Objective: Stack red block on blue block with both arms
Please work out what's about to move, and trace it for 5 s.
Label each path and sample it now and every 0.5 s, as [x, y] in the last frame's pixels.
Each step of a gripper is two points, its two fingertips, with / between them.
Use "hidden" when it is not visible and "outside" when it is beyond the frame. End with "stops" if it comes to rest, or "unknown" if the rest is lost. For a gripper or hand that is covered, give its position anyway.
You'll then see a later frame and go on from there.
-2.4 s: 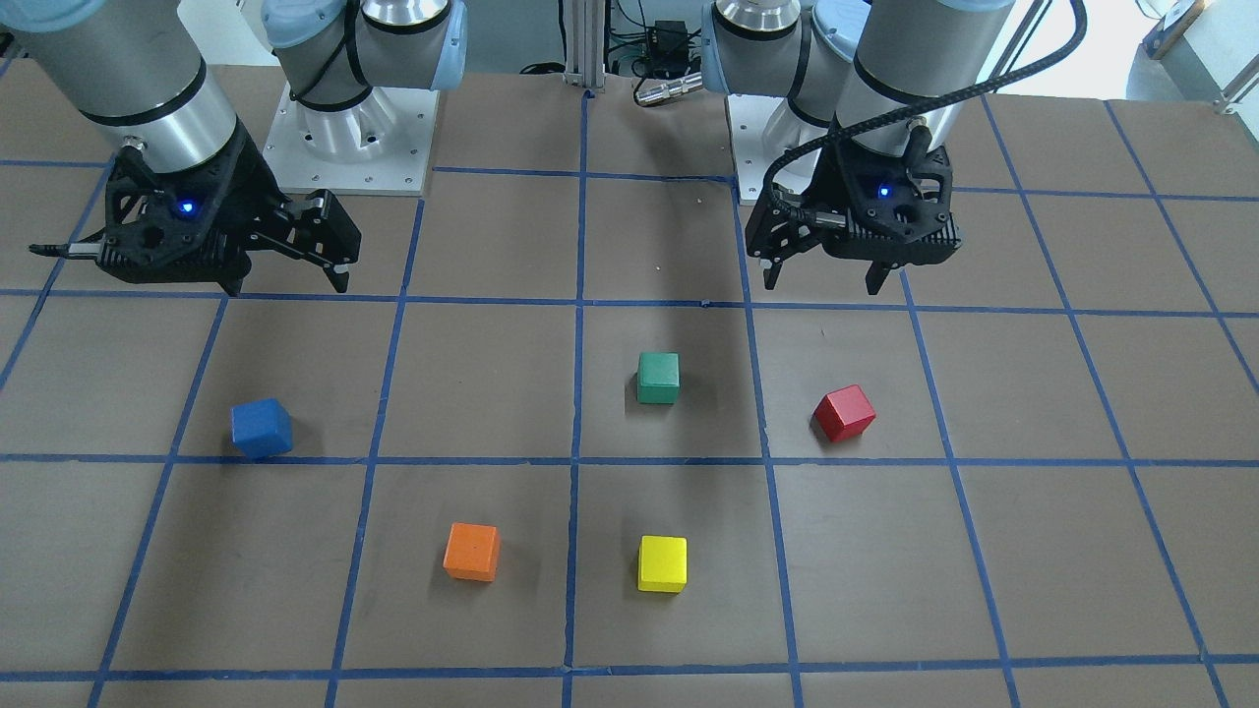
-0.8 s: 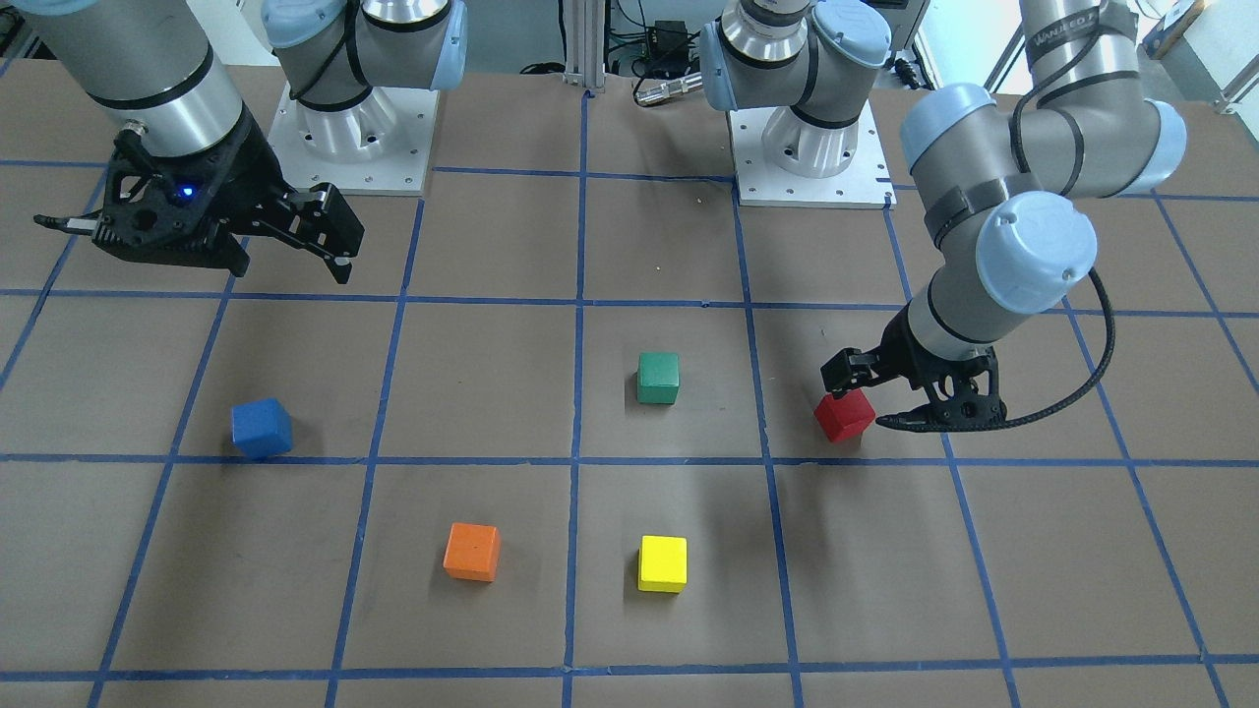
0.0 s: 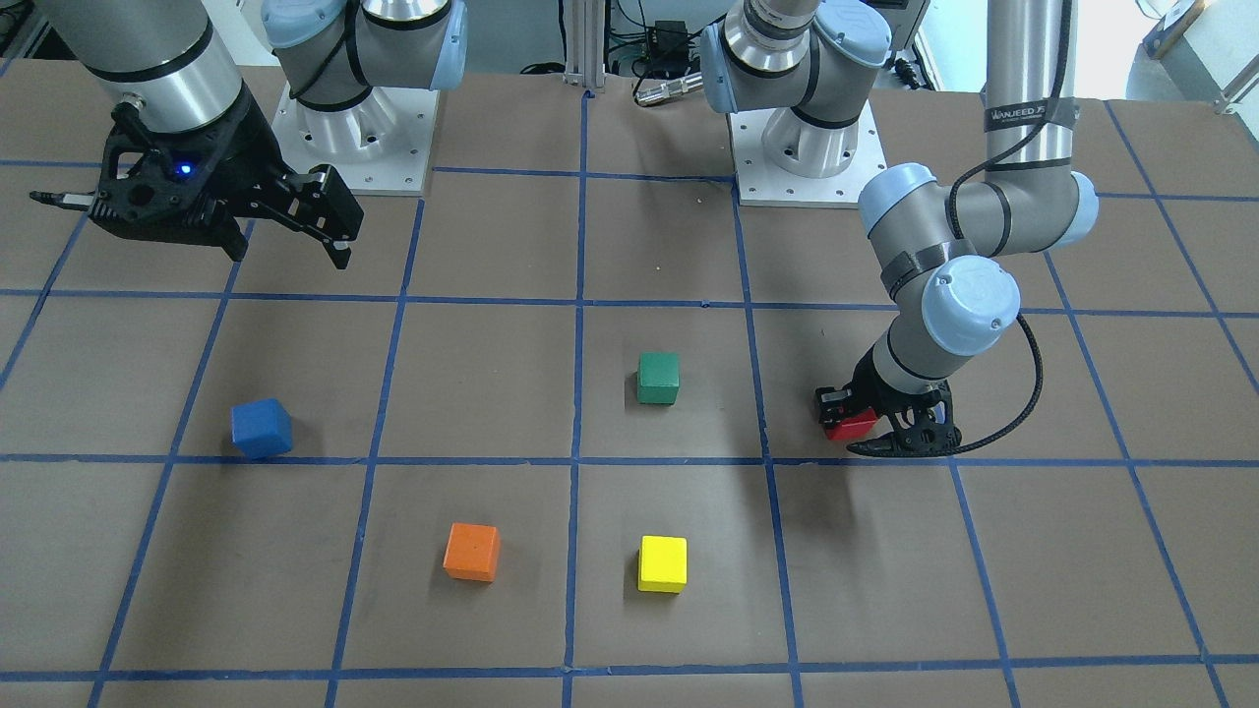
red block: [848, 417] [844, 424] [732, 431] [627, 438] [613, 443] [599, 449] [586, 454] stops
robot's left gripper: [870, 416]/[825, 422] [864, 424]/[825, 429] [762, 450]/[718, 446] [639, 443]/[595, 437] [593, 456]/[549, 450] [609, 463]/[564, 458] [628, 464]/[550, 453] [798, 384]/[710, 376] [915, 244]/[819, 244] [928, 257]/[832, 259] [920, 267]/[824, 267]
robot's right gripper: [342, 262]/[248, 255] [346, 259]/[253, 252] [345, 260]/[251, 253] [342, 261]/[248, 254] [330, 263]/[234, 253] [332, 267]/[238, 257] [343, 268]/[251, 260] [354, 277]/[264, 270] [360, 297]/[271, 290] [410, 365]/[321, 361] [511, 432]/[428, 432]

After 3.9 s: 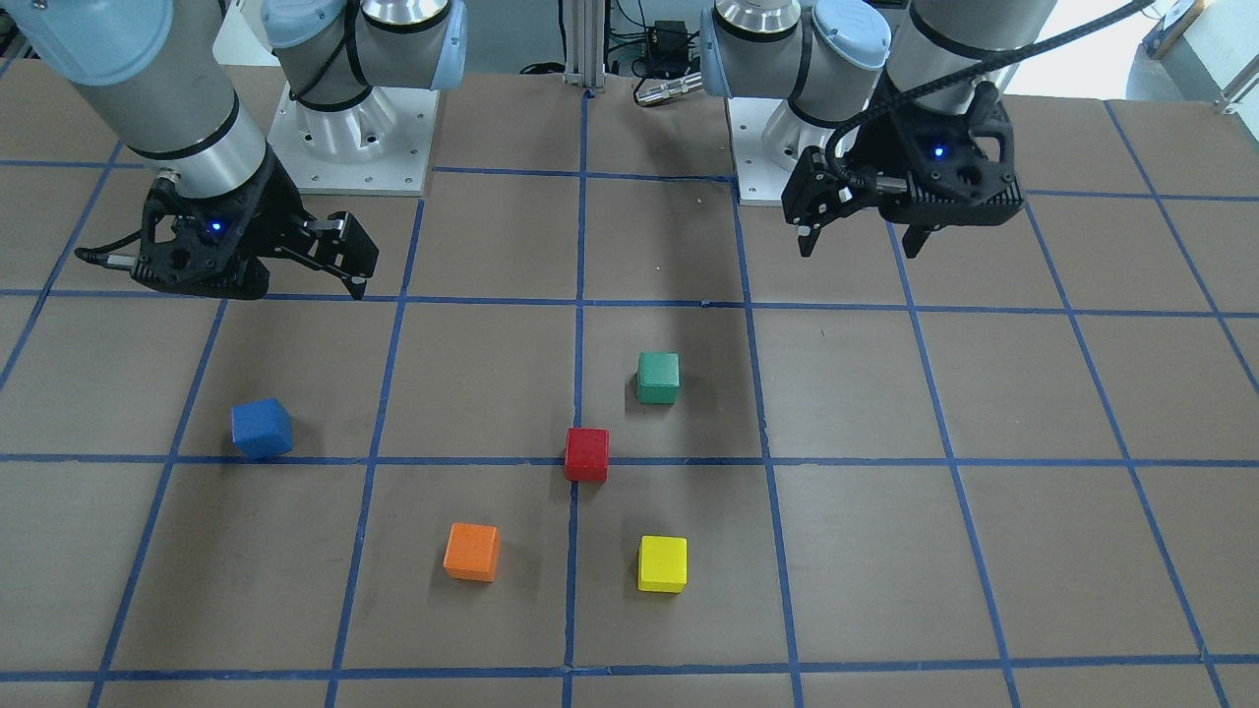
red block: [586, 454] [586, 454] [586, 454] [586, 454] [586, 454] [586, 454] [586, 454] [586, 454] [481, 439] [375, 423] [270, 407]
robot's left gripper: [901, 257]/[807, 256] [930, 256]/[834, 257] [921, 265]/[826, 266] [918, 269]/[822, 270] stops
robot's right gripper: [359, 292]/[270, 285] [394, 355]/[305, 350] [499, 425]/[415, 425] [552, 440]/[473, 442] [597, 440]/[522, 445] [620, 442]/[549, 448] [622, 446]/[555, 452] [609, 451]/[567, 455] [572, 443]/[525, 444] [408, 433]/[357, 432] [297, 402]/[245, 408]

